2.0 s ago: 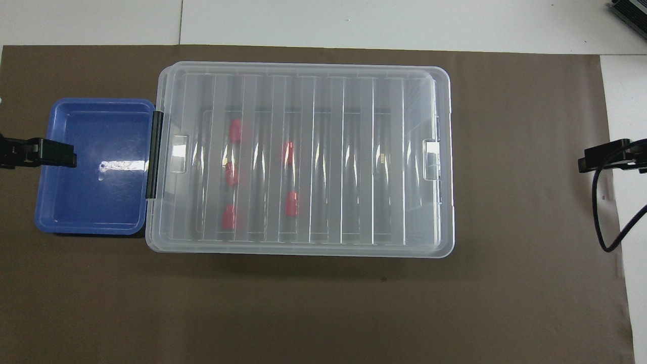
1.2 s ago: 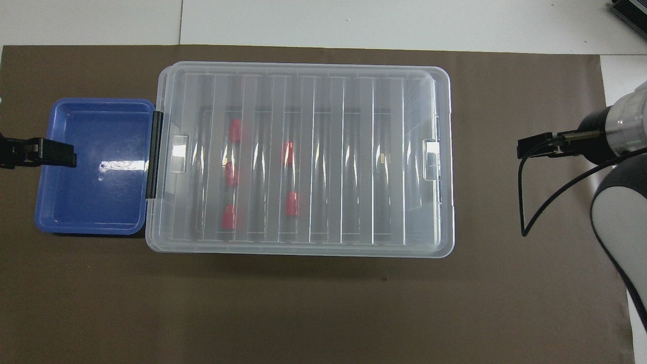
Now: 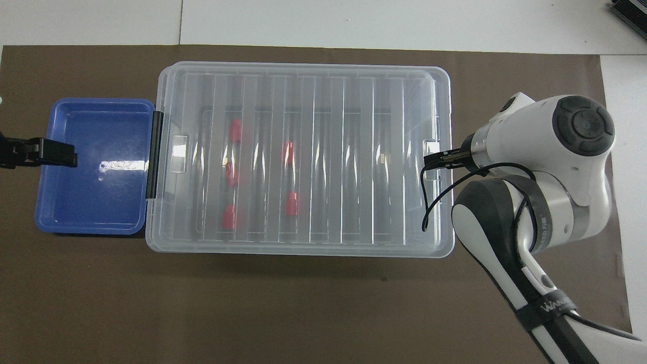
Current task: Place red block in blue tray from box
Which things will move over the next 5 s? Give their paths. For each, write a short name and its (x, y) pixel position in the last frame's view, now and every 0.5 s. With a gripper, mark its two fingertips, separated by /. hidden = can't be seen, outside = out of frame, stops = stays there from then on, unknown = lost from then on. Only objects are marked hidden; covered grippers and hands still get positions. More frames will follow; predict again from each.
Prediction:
clear plastic lid: (302, 159) (313, 158) (325, 158) (333, 158) (348, 158) (356, 159) (366, 159) (376, 159) (383, 159) (390, 160) (392, 160)
robot's left gripper: (69, 159)/(10, 161) (72, 154)/(14, 159) (83, 150)/(30, 165) (87, 153)/(37, 177) (87, 147)/(43, 182) (86, 127)/(58, 174) (113, 118)/(88, 163) (180, 138)/(152, 176) (188, 137)/(162, 174) (201, 137)/(177, 171) (217, 138)/(191, 169)
robot's right gripper: (474, 158)/(434, 163) (483, 156)/(443, 160) (497, 155)/(456, 158) (508, 155)/(467, 157) (523, 158)/(481, 158) (532, 160)/(490, 160) (542, 161)/(500, 160) (553, 163)/(510, 161) (560, 163)/(517, 162) (568, 165)/(524, 163) (569, 165)/(526, 164)

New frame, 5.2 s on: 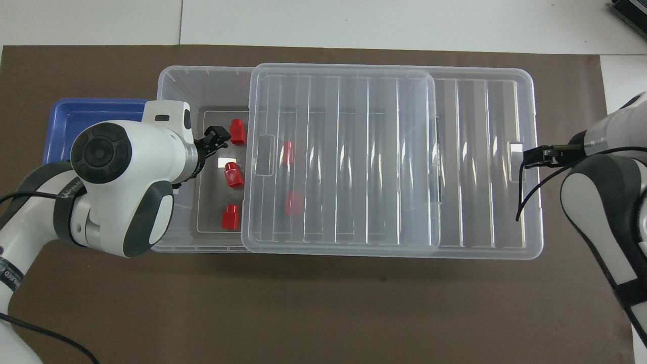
robot's left gripper: (221, 142)/(192, 170) (224, 147)/(193, 171) (225, 150)/(194, 173) (228, 149)/(198, 171) (235, 151)/(205, 172) (239, 154)/(209, 173) (242, 162)/(210, 178) (247, 166)/(214, 182) (249, 170)/(217, 185) (243, 175)/(225, 183) (240, 176)/(228, 181)
robot's right gripper: (573, 165)/(528, 163) (608, 159)/(557, 156) outside/(592, 170) outside/(593, 187) stops

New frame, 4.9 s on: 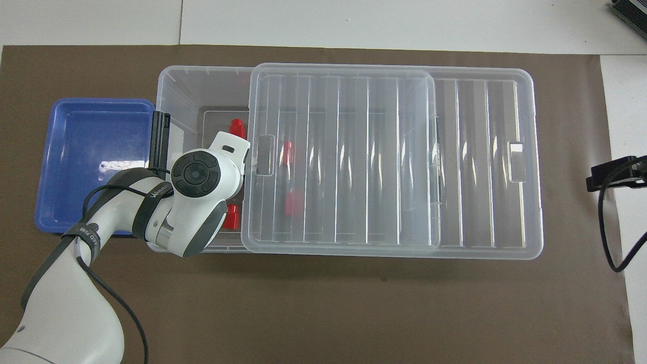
red block: hidden hidden hidden hidden (211, 160) (207, 157) (192, 146) (160, 143) (101, 149) (37, 157) (77, 164)
robot's left gripper: (240, 176)/(228, 181) (235, 166)/(224, 173) (227, 164)/(217, 171) (221, 162)/(211, 171) (213, 153)/(205, 163) (210, 147)/(202, 158) (193, 135)/(186, 149) (177, 131)/(170, 146) (66, 153)/(48, 161) (34, 171)/(16, 172) (82, 174)/(67, 175)
robot's right gripper: outside/(592, 185) outside/(593, 184) outside/(594, 184) outside/(594, 184) outside/(594, 184) outside/(594, 184) outside/(594, 184) outside/(598, 181) (612, 159)/(592, 160) (570, 152)/(570, 152) (544, 151)/(543, 151)

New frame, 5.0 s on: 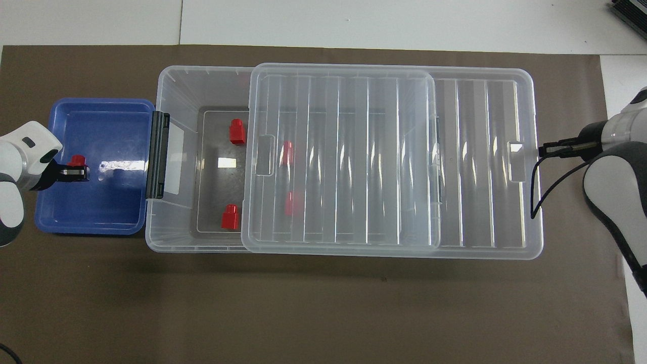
clear plastic lid: (392, 161) (383, 160) (358, 160) (332, 159) (314, 159) (303, 159) stops
red block: (78, 164) (84, 162) (95, 159) stops
robot's left gripper: (82, 174)/(68, 175) (90, 171)/(76, 171) (100, 167)/(87, 168) (107, 167)/(73, 170) (62, 170)/(14, 174) (36, 204)/outside (52, 198)/outside (61, 175)/(7, 177) stops
robot's right gripper: (543, 151)/(543, 151) (525, 148)/(524, 148) (501, 147)/(501, 147) (476, 149)/(476, 149) (460, 151)/(459, 151) (449, 153)/(448, 153) (451, 152)/(450, 152) (501, 154)/(500, 154) (590, 170)/(557, 170) outside/(589, 177) (644, 178)/(586, 179)

